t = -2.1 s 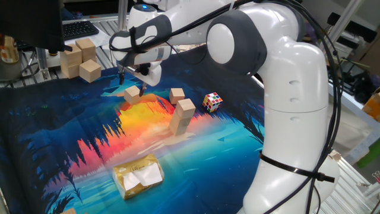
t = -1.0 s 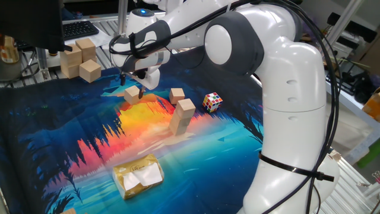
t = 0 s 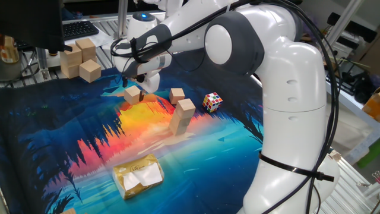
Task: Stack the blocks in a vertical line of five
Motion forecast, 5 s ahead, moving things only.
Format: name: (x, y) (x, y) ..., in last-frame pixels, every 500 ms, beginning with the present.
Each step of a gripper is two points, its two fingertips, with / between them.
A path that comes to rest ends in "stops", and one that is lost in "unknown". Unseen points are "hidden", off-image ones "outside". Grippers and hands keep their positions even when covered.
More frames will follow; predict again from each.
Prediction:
wooden block: (132, 95) (132, 95) (132, 95) (132, 95) (133, 95) (134, 96) (134, 96) (135, 94) (138, 91) (141, 89) (144, 88)
gripper: (140, 99)/(125, 88) (141, 101)/(126, 89) (141, 101)/(127, 89) (141, 101)/(127, 89) (141, 101)/(127, 89) (141, 101)/(127, 89) (137, 98)/(130, 92) (139, 96)/(131, 90) (142, 93)/(133, 88) (146, 90)/(136, 87) (149, 88)/(138, 86)

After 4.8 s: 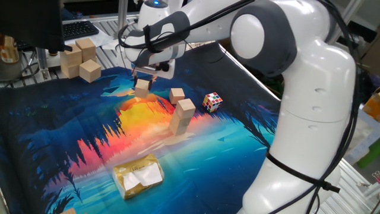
wooden block: (142, 89) (146, 88) (150, 87) (153, 86) (157, 85) (160, 84) (164, 82) (166, 81) (170, 83) (177, 85) (182, 88)
gripper: (148, 89)/(137, 87) (151, 87)/(140, 86) (154, 86)/(143, 86) (160, 84)/(149, 85) (163, 83)/(152, 85) (165, 83)/(155, 85) (172, 80)/(162, 82) (172, 80)/(162, 82) (177, 79)/(167, 82) (182, 80)/(172, 83) (187, 86)/(177, 89)

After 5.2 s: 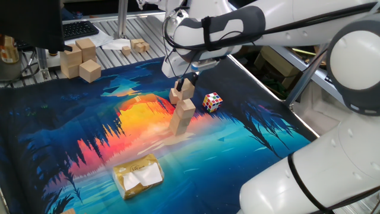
wooden block: (184, 89) (186, 93) (187, 95) (188, 97) stops
gripper: (190, 87)/(181, 90) (192, 91)/(183, 94) (194, 93)/(184, 95) (194, 94)/(184, 97) (195, 95)/(185, 98) stops

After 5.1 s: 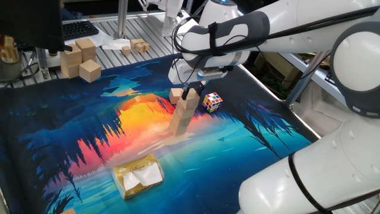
gripper: (196, 97)/(185, 99) (196, 97)/(185, 99) (196, 97)/(185, 99) (196, 97)/(185, 99) (196, 97)/(185, 99) (200, 94)/(179, 97) (197, 83)/(175, 85) (196, 79)/(174, 80) (193, 74)/(172, 75) (191, 72)/(170, 73) (189, 73)/(168, 74)

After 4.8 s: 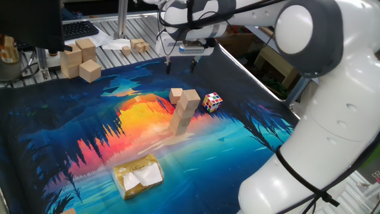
gripper: (190, 73)/(169, 74) (188, 74)/(168, 76) (189, 76)/(169, 77) (189, 77)/(169, 77) (189, 77)/(169, 77) (189, 77)/(169, 77) (189, 78)/(169, 77) (189, 79)/(169, 78) (189, 83)/(170, 83) (191, 86)/(172, 87) (190, 88)/(172, 89)

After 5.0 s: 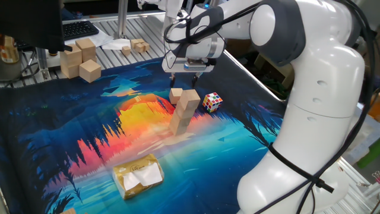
gripper: (191, 87)/(172, 88) (189, 90)/(171, 91) (187, 92)/(169, 93) (186, 94)/(168, 94) (186, 95)/(168, 96) (186, 95)/(168, 96) (186, 95)/(168, 96) (186, 95)/(168, 96) (182, 95)/(173, 96) (184, 94)/(174, 95) (184, 91)/(174, 91)

